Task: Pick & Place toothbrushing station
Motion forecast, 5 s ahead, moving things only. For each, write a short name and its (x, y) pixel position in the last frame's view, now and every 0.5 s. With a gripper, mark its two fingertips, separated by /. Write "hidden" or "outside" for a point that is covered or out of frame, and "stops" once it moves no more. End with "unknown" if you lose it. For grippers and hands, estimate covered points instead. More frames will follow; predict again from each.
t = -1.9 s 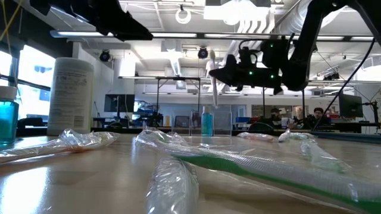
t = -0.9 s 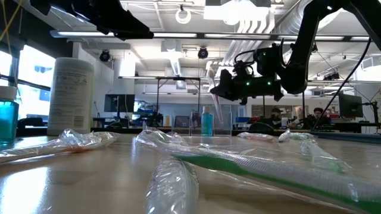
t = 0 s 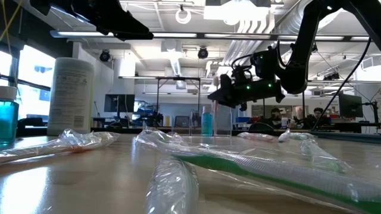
wrapped orange toothbrush: (215, 105) (223, 106) (230, 108) stops
wrapped blue toothbrush: (77, 136) (77, 136) (77, 136) (77, 136) (77, 136) (77, 136) (77, 136) (78, 136) (85, 135) hidden hidden
robot's left gripper: (153, 36)/(149, 31) (153, 36)/(149, 31) (148, 45)/(142, 40) (130, 62)/(123, 56) (104, 95)/(92, 93) (91, 118)/(77, 121) (84, 132)/(68, 135) (74, 147)/(61, 149) (90, 134)/(90, 135) (141, 65)/(140, 65) (198, 3)/(197, 5)
robot's right gripper: (209, 96)/(212, 99) (209, 82)/(216, 88) (219, 56)/(224, 63) outside/(229, 8) outside outside outside outside/(238, 3) outside/(230, 18) (227, 18)/(225, 36) outside/(223, 19)

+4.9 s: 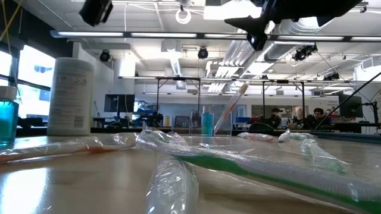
wrapped blue toothbrush: hidden (202, 2) (205, 17) (207, 30) (206, 39) (206, 47) (211, 48) (216, 43) (217, 40) (214, 35) (212, 34)
robot's left gripper: outside/(190, 1) (204, 8)/(203, 9) (205, 9)/(204, 10) (207, 27)/(206, 29) (205, 30)/(204, 31) (210, 25)/(203, 36) (201, 16)/(192, 33) (185, 9)/(183, 6) outside outside outside
robot's right gripper: outside/(224, 22) outside/(208, 18) outside/(195, 21) outside/(186, 19) (190, 14)/(189, 16) (190, 16)/(190, 17) (198, 31)/(198, 32) (205, 25)/(205, 25) (205, 17)/(205, 18) (203, 10)/(203, 10) (202, 7)/(202, 7)

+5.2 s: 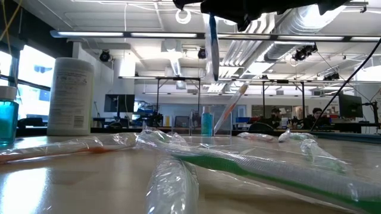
wrapped blue toothbrush: (212, 34) (212, 35) (214, 36) (201, 43) (188, 50) (176, 58) (178, 74) (180, 84) (178, 93) (177, 98) (177, 100)
robot's left gripper: (219, 3)/outside (221, 6)/(222, 1) (221, 5)/(221, 4) (218, 11)/(218, 11) (199, 12)/(200, 12) (183, 43)/(183, 43) (185, 61)/(185, 60) (180, 72)/(180, 72) (182, 82)/(183, 82) (181, 87)/(181, 87) (180, 88)/(181, 88)
robot's right gripper: (202, 7)/(202, 8) (202, 8)/(202, 8) (202, 7)/(202, 8) (206, 13)/(208, 24) (233, 5)/(230, 23) (240, 23)/(238, 38) (238, 29)/(237, 45) stops

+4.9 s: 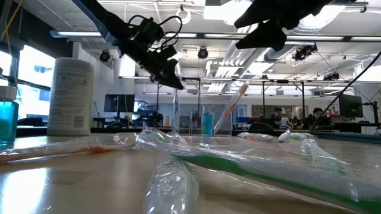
robot's left gripper: (180, 88)/(181, 88) (179, 89)/(180, 89) (178, 90)/(180, 90) (181, 85)/(184, 85) (184, 74)/(187, 73) (183, 64)/(185, 65) (186, 50)/(189, 51) (184, 32)/(187, 32) (178, 26)/(180, 25) (175, 30)/(176, 27) (173, 27)/(172, 24)
robot's right gripper: (235, 28)/(237, 47) (235, 28)/(237, 47) (235, 28)/(237, 48) (237, 31)/(238, 49) (256, 52)/(254, 67) (290, 98)/(306, 98) (293, 105)/(311, 101) (294, 123)/(313, 119) (287, 134)/(305, 131) (289, 137)/(303, 136) (298, 138)/(299, 137)

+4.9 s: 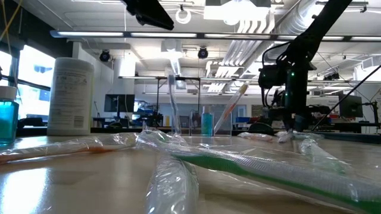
wrapped green toothbrush: (301, 136) (306, 132) (308, 89) (301, 40) (272, 17) (261, 16) (249, 16) (242, 16) (242, 17) stops
robot's left gripper: (173, 28)/(173, 25) (173, 22)/(172, 18) (174, 21)/(172, 17) (200, 25)/(198, 18) (225, 4)/outside outside outside outside outside outside outside
robot's right gripper: (295, 138)/(300, 137) (302, 133)/(303, 133) (298, 89)/(299, 89) (285, 38)/(285, 39) (257, 4)/(257, 4) outside outside outside outside (231, 4)/(231, 4) (231, 4)/(231, 5)

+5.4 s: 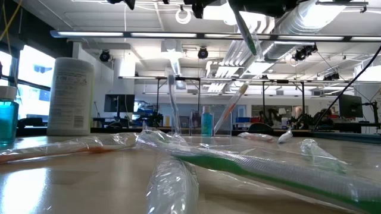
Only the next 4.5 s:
wrapped green toothbrush: (242, 20) (208, 17) (187, 57) (183, 82) (184, 95) (184, 97) (184, 99) (180, 102) stops
robot's left gripper: outside (213, 2)/(213, 1) (189, 54)/(189, 54) (188, 76)/(188, 76) (189, 86)/(189, 86) (188, 87)/(188, 86) (187, 87)/(188, 86) (188, 85)/(191, 83) (188, 65)/(191, 63) (186, 40)/(188, 38)
robot's right gripper: (233, 3)/(234, 9) outside (274, 39)/(282, 47) (263, 83)/(274, 86) (260, 94)/(272, 96) (261, 95)/(272, 96) (261, 95)/(272, 96) (261, 95)/(272, 96) (261, 92)/(270, 91) (300, 108)/(291, 113)

